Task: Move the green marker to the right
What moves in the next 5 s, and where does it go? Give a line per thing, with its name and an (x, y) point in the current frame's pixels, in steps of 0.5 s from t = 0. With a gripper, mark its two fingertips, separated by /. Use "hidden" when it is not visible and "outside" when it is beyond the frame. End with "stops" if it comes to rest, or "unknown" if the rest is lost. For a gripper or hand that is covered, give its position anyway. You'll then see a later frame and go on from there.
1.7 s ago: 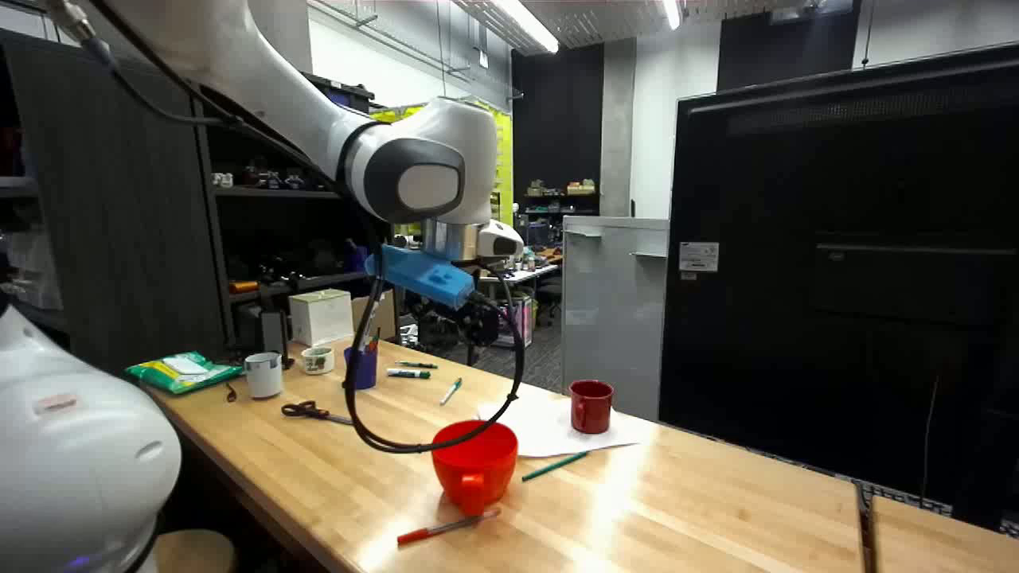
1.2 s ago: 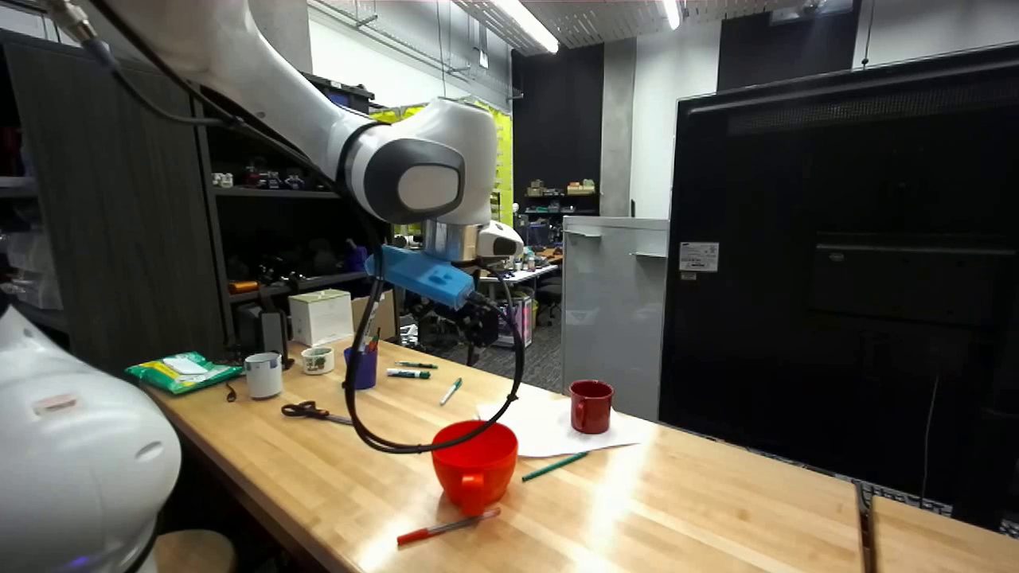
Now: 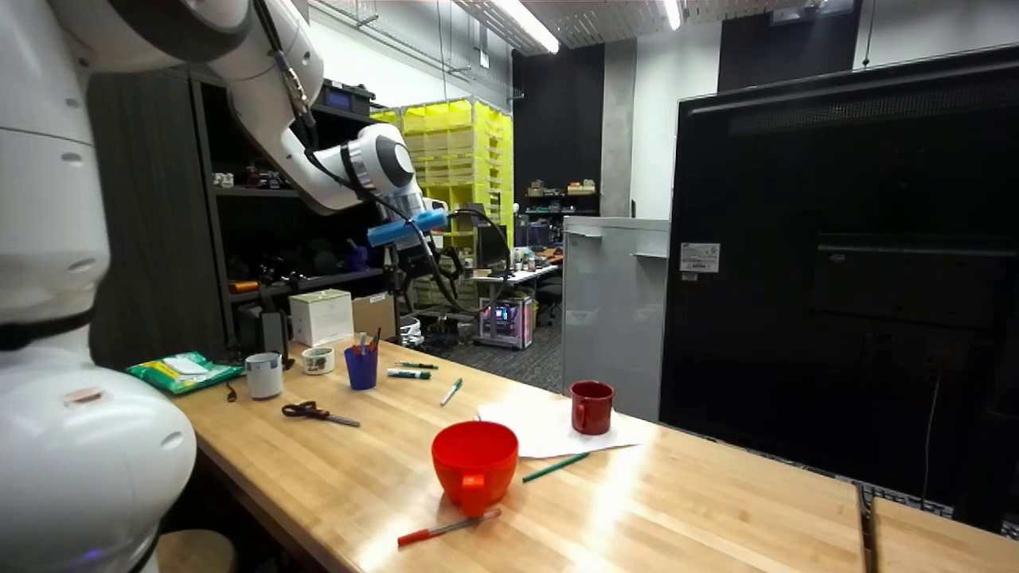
gripper: (456, 301)/(415, 314) (454, 296)/(418, 306) (454, 295)/(420, 306) (451, 308)/(416, 317) (448, 323)/(419, 332) (428, 336)/(407, 343) (420, 340)/(403, 346) (423, 352)/(406, 358) (425, 369)/(410, 375) (428, 365)/(415, 373) (432, 368)/(420, 377)

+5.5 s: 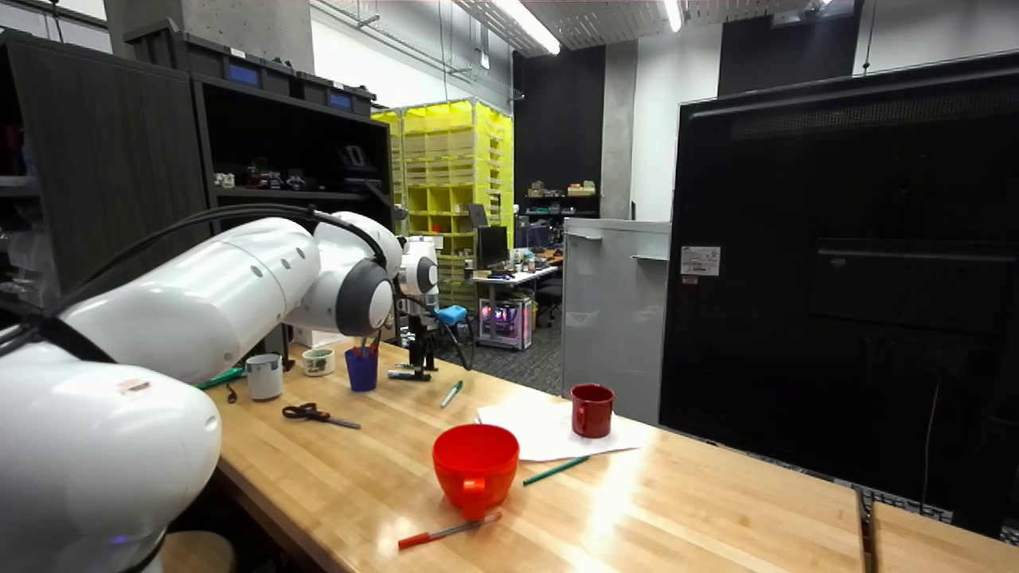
white marker with green cap: (409, 374) (409, 374) (408, 376) (409, 376) (426, 363) (447, 341) (465, 320) (471, 320) (479, 318) (526, 303) (571, 299)
gripper: (430, 368)/(420, 377) (429, 374)/(420, 384) (428, 375)/(422, 382) (426, 377)/(424, 379) (434, 374)/(432, 376) (467, 340)/(463, 342) (484, 322)/(479, 323) (481, 323)/(475, 324) (491, 324)/(485, 325) (535, 308)/(528, 308) (576, 304)/(567, 304)

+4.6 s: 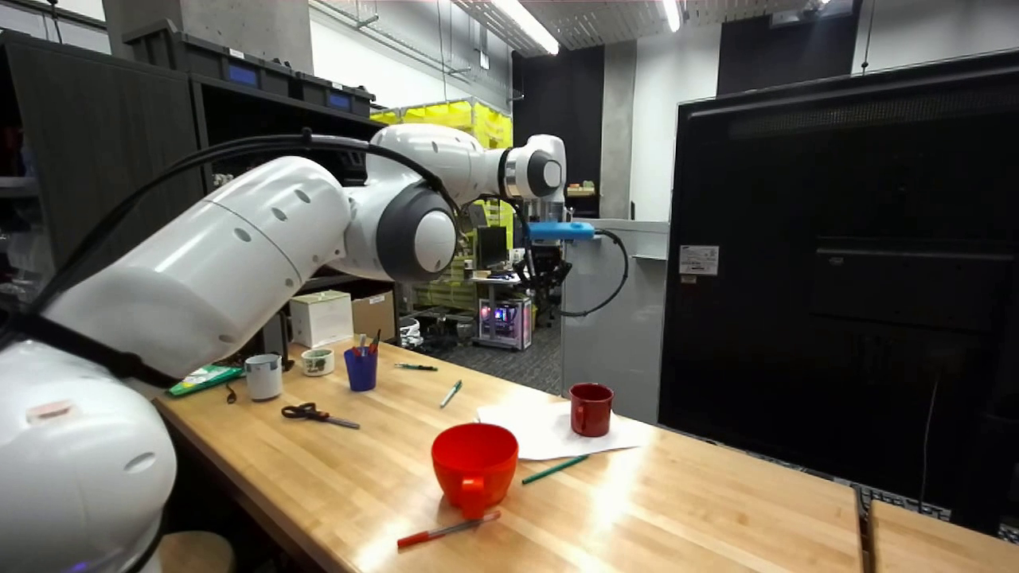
white marker with green cap: (537, 301) (577, 300) (585, 305) (592, 311) (638, 345) (652, 389) (661, 433) (658, 472) (659, 497) stops
gripper: (544, 304)/(537, 304) (583, 307)/(574, 307) (591, 315)/(582, 314) (596, 320)/(586, 319) (636, 352)/(626, 351) (649, 405)/(640, 402) (639, 441)/(632, 438) (628, 482)/(623, 476) (629, 513)/(625, 506) (634, 516)/(625, 501) (633, 501)/(612, 473)

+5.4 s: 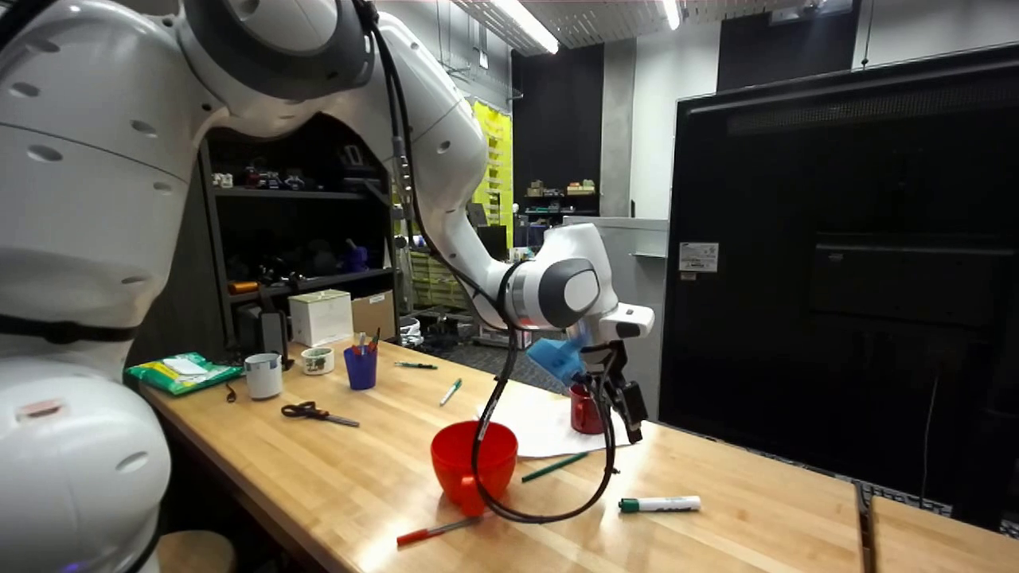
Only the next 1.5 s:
gripper: (636, 444)/(607, 421) (625, 339)/(586, 329) (598, 300)/(556, 289) (603, 304)/(560, 293)

